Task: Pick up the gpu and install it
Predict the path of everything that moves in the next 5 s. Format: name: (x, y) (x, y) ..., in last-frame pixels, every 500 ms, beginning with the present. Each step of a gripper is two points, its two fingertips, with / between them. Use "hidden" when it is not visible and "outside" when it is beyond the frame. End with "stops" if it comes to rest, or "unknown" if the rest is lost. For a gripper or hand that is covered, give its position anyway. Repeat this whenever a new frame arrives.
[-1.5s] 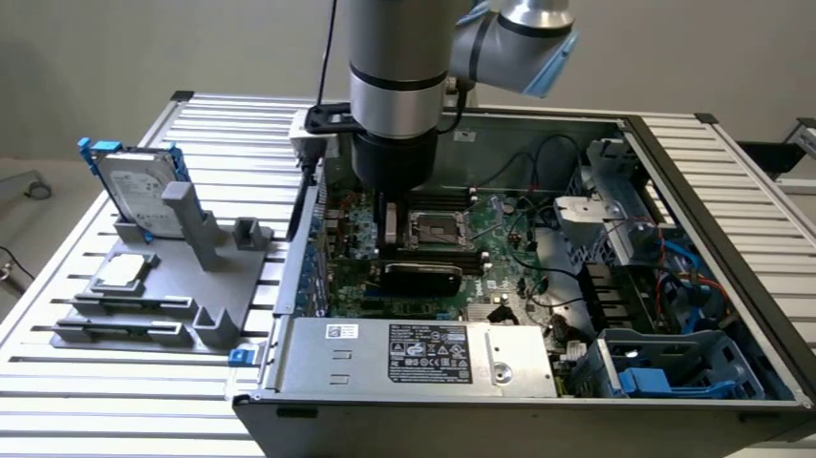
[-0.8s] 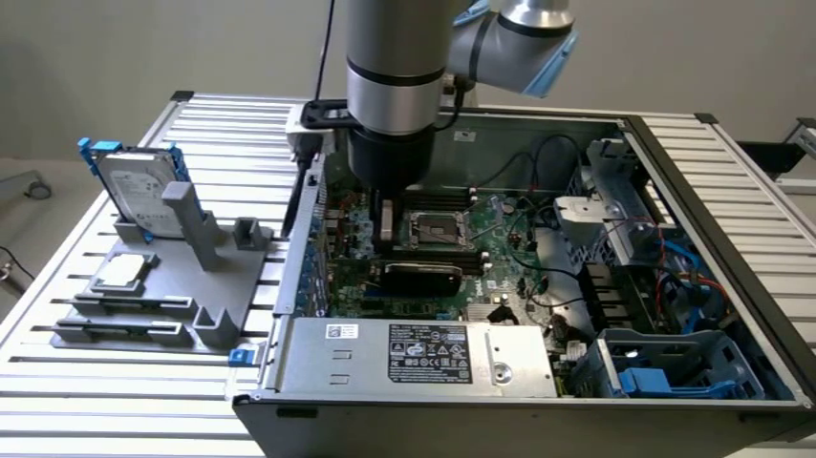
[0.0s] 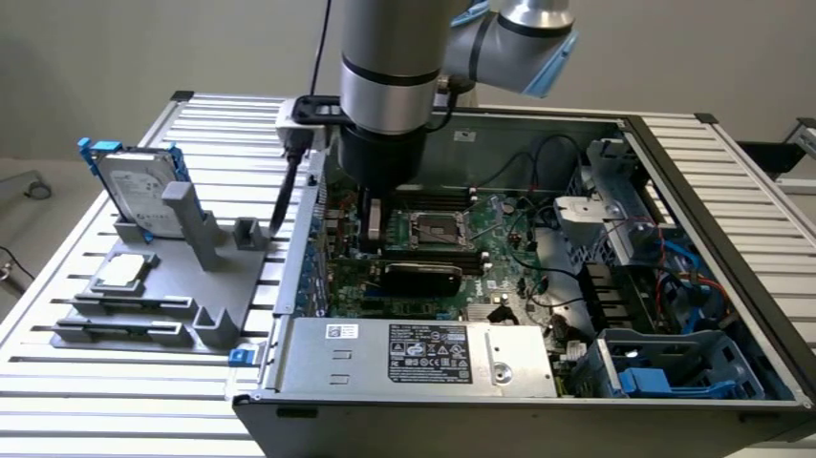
gripper: (369, 248)/(369, 249) (362, 247)/(362, 248) (357, 247)/(357, 248) (352, 249)/(352, 249) (349, 251)/(349, 251) (345, 252)/(345, 252) (342, 252)/(342, 252) (339, 249)/(339, 250) stops

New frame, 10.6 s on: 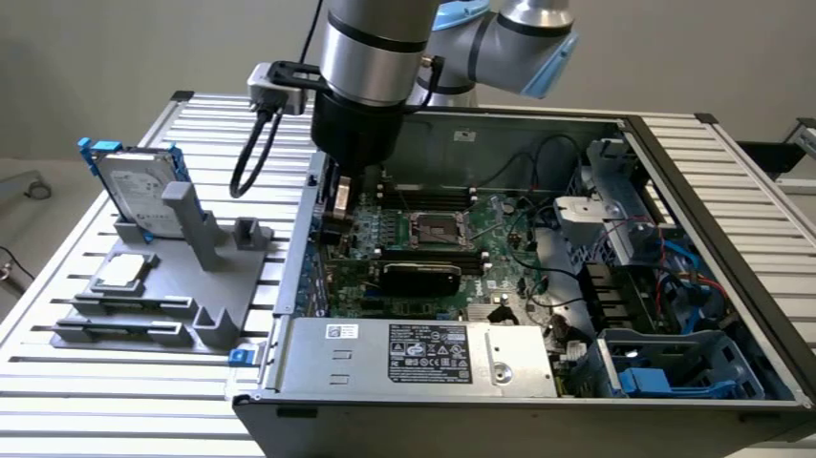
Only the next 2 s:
gripper: (330, 241)/(330, 241) (337, 240)/(337, 241) (349, 241)/(349, 241) (363, 241)/(363, 241) (377, 241)/(377, 241)

